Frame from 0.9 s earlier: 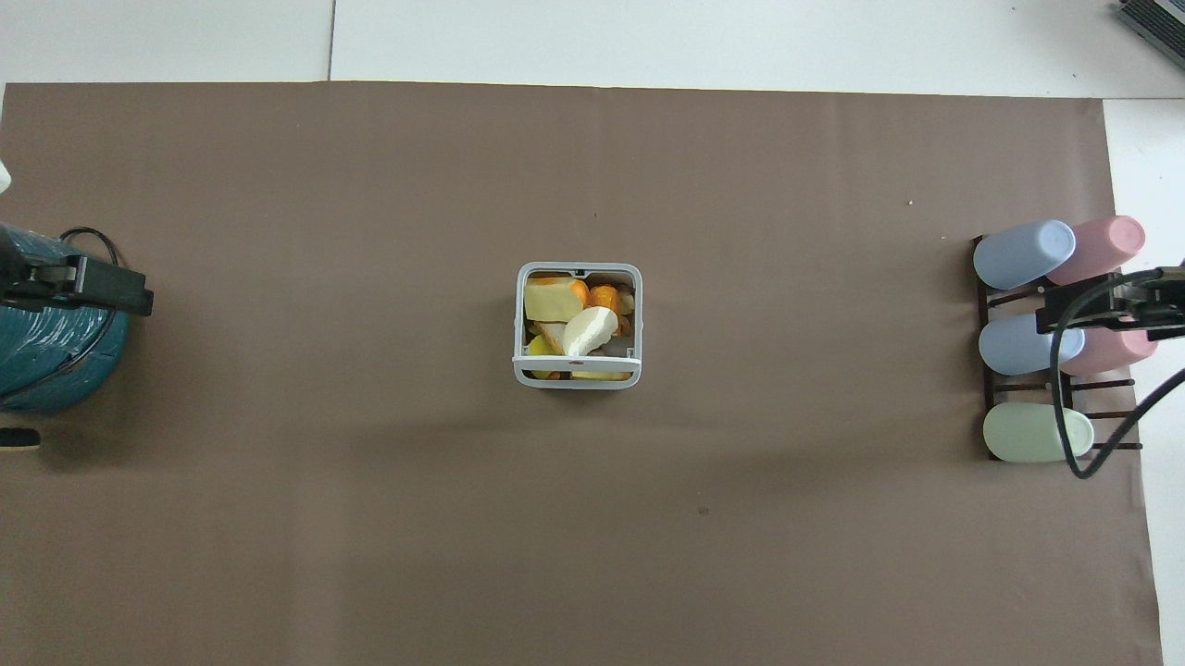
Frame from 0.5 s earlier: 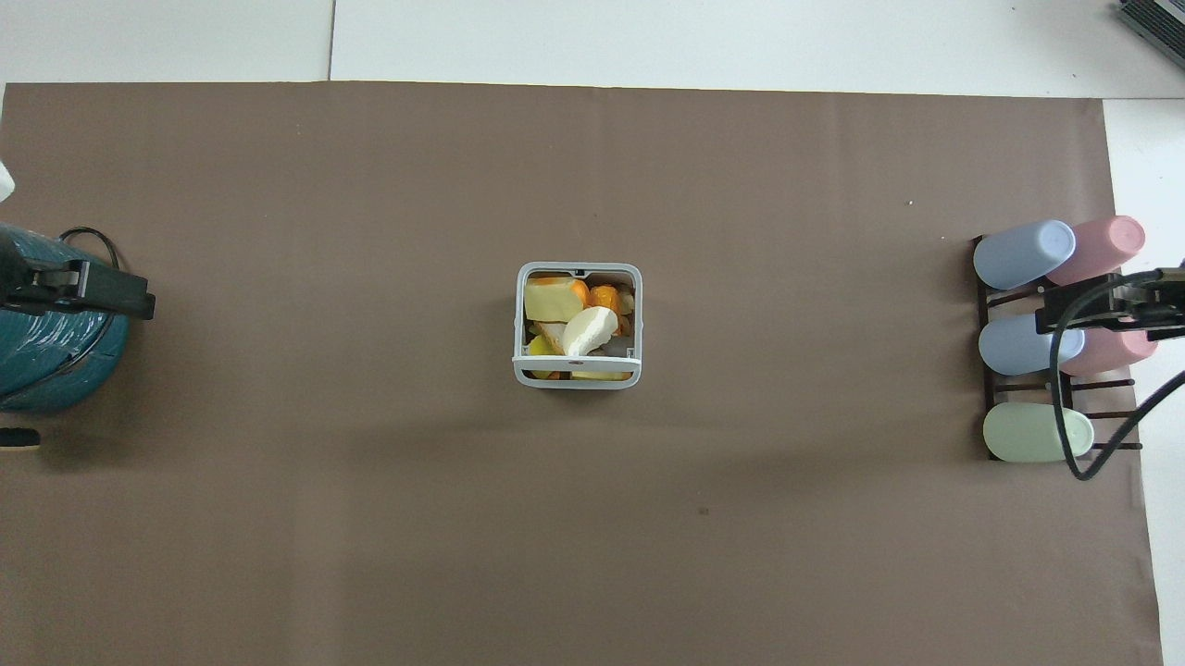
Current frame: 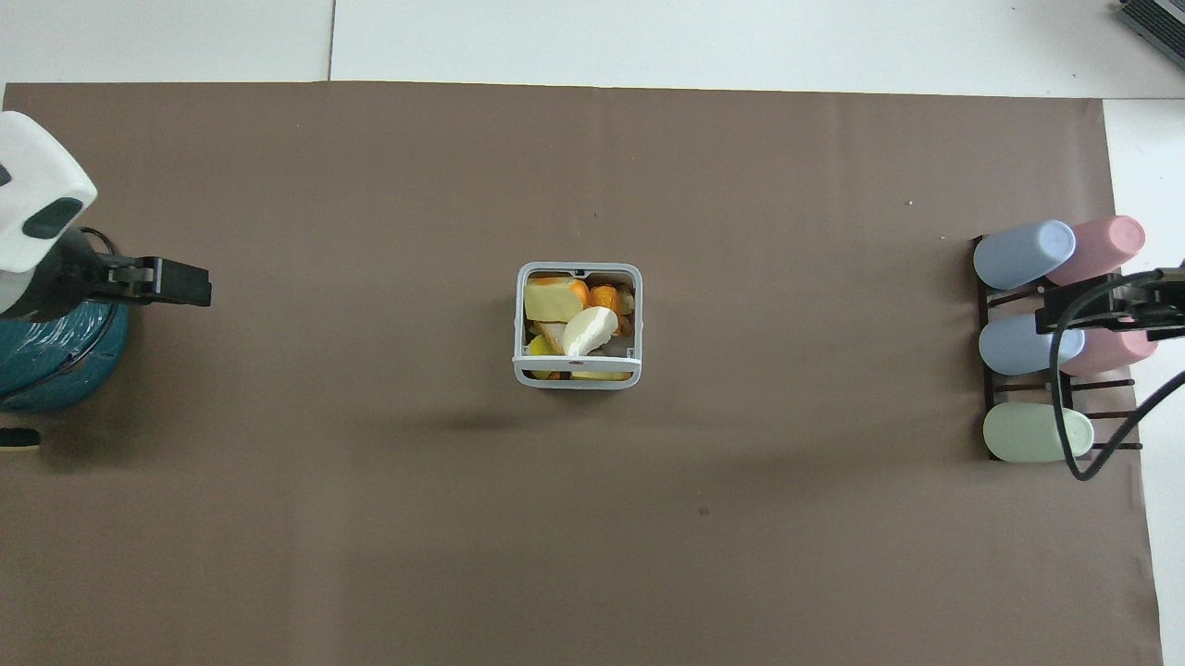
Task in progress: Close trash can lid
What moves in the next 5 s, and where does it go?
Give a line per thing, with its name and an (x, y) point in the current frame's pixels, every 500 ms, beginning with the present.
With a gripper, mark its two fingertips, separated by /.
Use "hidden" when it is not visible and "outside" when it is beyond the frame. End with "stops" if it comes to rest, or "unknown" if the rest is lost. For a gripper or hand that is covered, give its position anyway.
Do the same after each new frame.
white trash can lid: (578, 366) (578, 366) (578, 366) (578, 366) (578, 365) (578, 342) (578, 326) stops
robot's left gripper: (205, 291)/(110, 289) (312, 329)/(289, 326) (406, 374)/(405, 373) (501, 414)/(500, 414) (554, 371)/(553, 371) (575, 324)/(574, 324) (580, 303)/(579, 303) (593, 287)/(592, 287) (590, 289)/(589, 290) (535, 309)/(534, 309) (448, 318)/(426, 317)

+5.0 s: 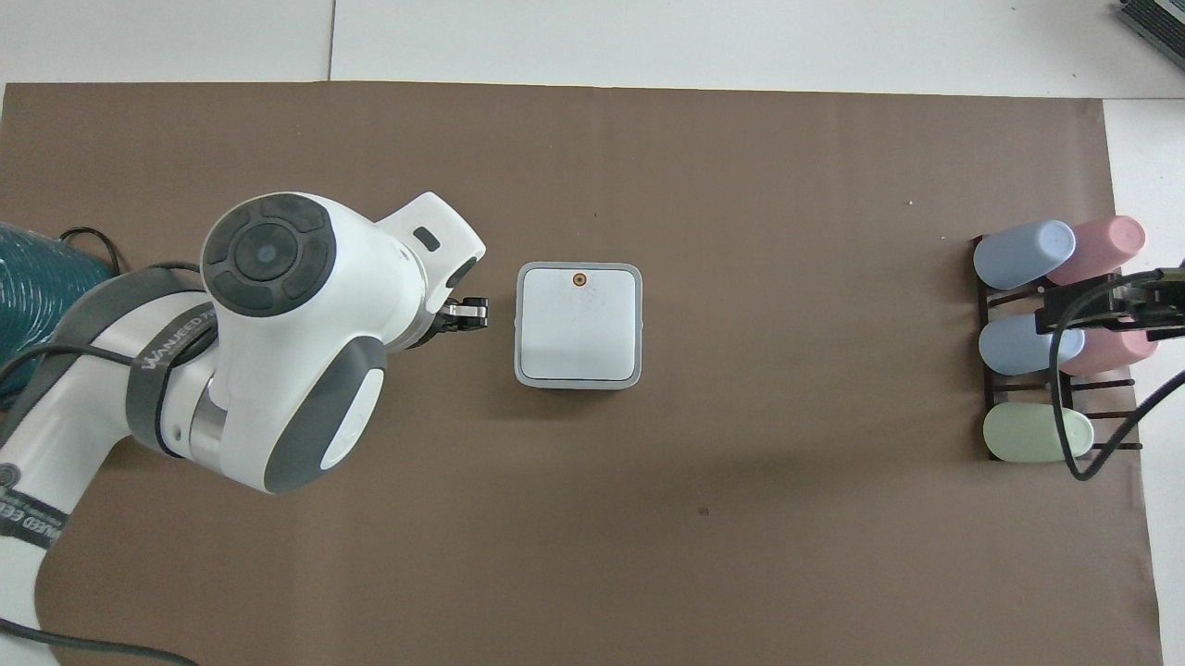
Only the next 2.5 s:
robot's left gripper: (455, 318)/(439, 318) (333, 306)/(252, 295) (202, 314)/(112, 310) (103, 277)/(0, 279) (96, 270)/outside (109, 286)/(6, 287)

